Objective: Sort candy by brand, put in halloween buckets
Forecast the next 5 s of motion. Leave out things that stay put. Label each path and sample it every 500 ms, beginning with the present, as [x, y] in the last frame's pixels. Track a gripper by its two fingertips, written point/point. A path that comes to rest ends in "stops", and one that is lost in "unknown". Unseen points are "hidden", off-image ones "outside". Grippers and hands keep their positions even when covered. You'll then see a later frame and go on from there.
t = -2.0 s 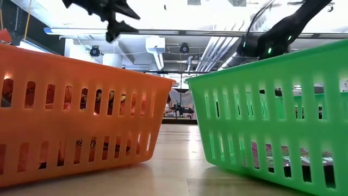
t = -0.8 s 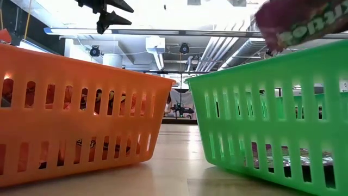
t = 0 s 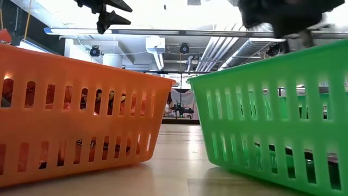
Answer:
purple candy packet: hidden hidden hidden hidden hidden hidden hidden [235, 33] [319, 45] hidden hidden
robot's right gripper: outside/[252, 28] [254, 86]/[267, 93] [280, 127]/[295, 128] [278, 127]/[293, 129] [287, 131]/[302, 132] [291, 137]/[300, 138] [275, 114]/[275, 114] [243, 47]/[243, 47] [329, 12]/[329, 12] [323, 30]/[326, 47] outside/[225, 20]

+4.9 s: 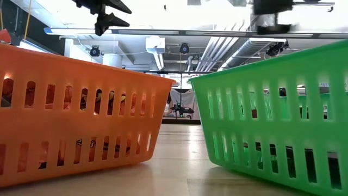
robot's left gripper: [129, 26]/[131, 15] [112, 83]/[119, 80] [116, 110]/[123, 107] [112, 119]/[119, 117] [110, 121]/[118, 120] [110, 121]/[116, 120] [114, 114]/[114, 114] [120, 91]/[121, 90] [125, 111]/[131, 109] [126, 121]/[134, 118] [126, 124]/[131, 123]
robot's right gripper: outside/[249, 14] [184, 0]/[188, 20] outside/[204, 14] outside/[205, 14] outside/[205, 14] outside/[204, 15] outside/[205, 12] outside outside/[216, 2] outside/[216, 10] outside/[215, 12]

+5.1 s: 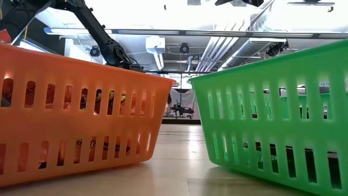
purple candy packet: hidden hidden [148, 46] [189, 30] [257, 3] [286, 59] [315, 114] stops
robot's left gripper: [127, 124]/[130, 123] [128, 108]/[128, 108] [139, 57]/[139, 57] outside outside outside [164, 46]/[169, 36] [85, 108]/[87, 107] [123, 50]/[123, 50] [126, 54]/[126, 54] [126, 56]/[126, 56]
robot's right gripper: outside/[215, 12] outside/[215, 12] outside outside outside outside outside [248, 42]/[259, 45] [274, 104]/[274, 104] [281, 123]/[281, 123] [284, 130]/[284, 130]

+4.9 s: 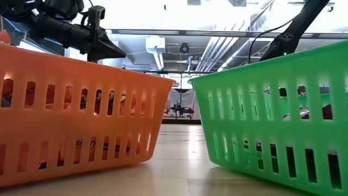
robot's right gripper: [285, 128]/[285, 128] [271, 133]/[271, 133] [253, 137]/[253, 137] [249, 126]/[249, 126] [278, 91]/[279, 91] [282, 131]/[296, 135] [282, 144]/[285, 145] [284, 149]/[286, 148] [275, 102]/[275, 102] outside outside

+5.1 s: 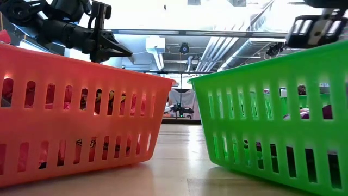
robot's left gripper: [131, 54]/[131, 54] [131, 55]/[131, 55] [138, 46]/[138, 46] [108, 89]/[112, 89] [99, 117]/[105, 117] [105, 117]/[105, 117] [109, 117]/[109, 117] [110, 121]/[110, 121] [102, 125]/[102, 125] [88, 111]/[88, 111] [110, 96]/[113, 92]
robot's right gripper: outside outside/[330, 37] [282, 6]/[266, 32] [321, 73]/[325, 76] [288, 98]/[288, 98] [282, 96]/[282, 96] [272, 98]/[272, 98] [269, 97]/[269, 97] [261, 93]/[261, 93] [261, 93]/[261, 93] [266, 93]/[266, 93]

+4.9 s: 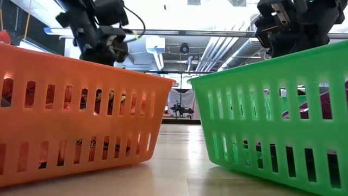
purple candy packet: hidden hidden hidden hidden hidden [137, 46] [229, 23] [291, 27] [308, 70] [323, 108] [323, 108]
robot's left gripper: [110, 92]/[112, 90] [106, 115]/[113, 109] [106, 128]/[113, 122] [106, 128]/[106, 128] [117, 75]/[117, 75] [139, 23]/[139, 23] outside outside outside [142, 60]/[150, 54] [91, 108]/[99, 108]
robot's right gripper: [264, 94]/[264, 94] [270, 92]/[270, 92] [268, 90]/[268, 90] [271, 93]/[271, 93] [267, 84]/[267, 84] [250, 45]/[250, 45] [254, 47]/[254, 47] [254, 47]/[254, 47] [254, 47]/[254, 47] [250, 47]/[250, 47] [223, 63]/[223, 63]

